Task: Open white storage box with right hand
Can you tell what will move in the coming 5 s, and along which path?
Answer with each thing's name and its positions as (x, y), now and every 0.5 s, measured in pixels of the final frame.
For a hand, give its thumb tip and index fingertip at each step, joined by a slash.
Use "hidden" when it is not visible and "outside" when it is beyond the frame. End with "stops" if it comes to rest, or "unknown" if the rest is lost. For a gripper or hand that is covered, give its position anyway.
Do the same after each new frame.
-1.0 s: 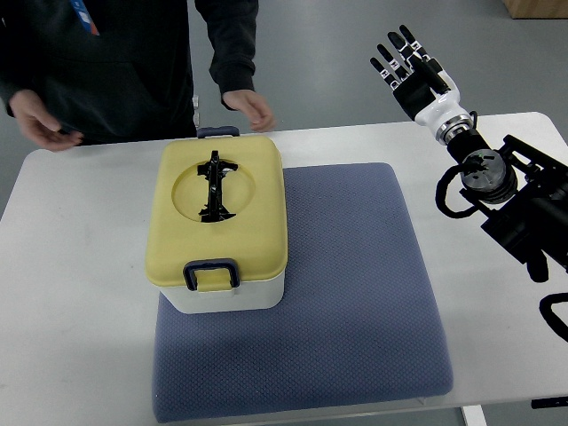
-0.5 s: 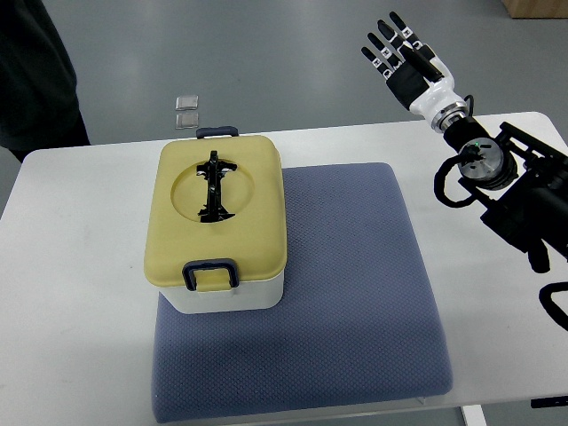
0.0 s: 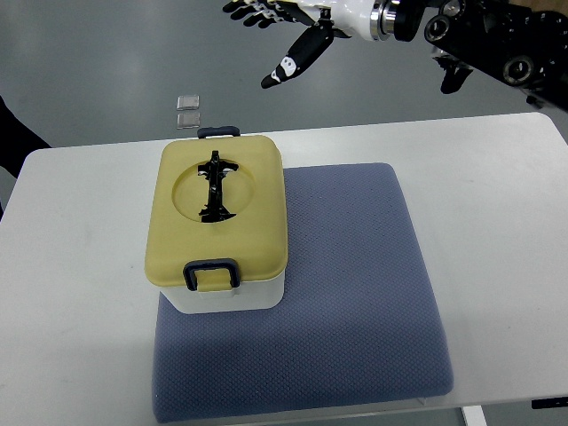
yellow box lid with black handle: (217, 209) (217, 209) (217, 209) (217, 209) (207, 184) (288, 132) (352, 132) (359, 172) (367, 212) (370, 228) (370, 228)
white and black robot hand: (264, 85)/(225, 9) (246, 152)/(170, 117) (245, 181)/(159, 165) (238, 177)/(189, 173) (221, 137)/(190, 135) (306, 84)/(278, 79) (372, 94)/(344, 84) (381, 144)/(345, 126) (389, 194)/(347, 168) (412, 194)/(363, 151) (433, 104)/(400, 76)

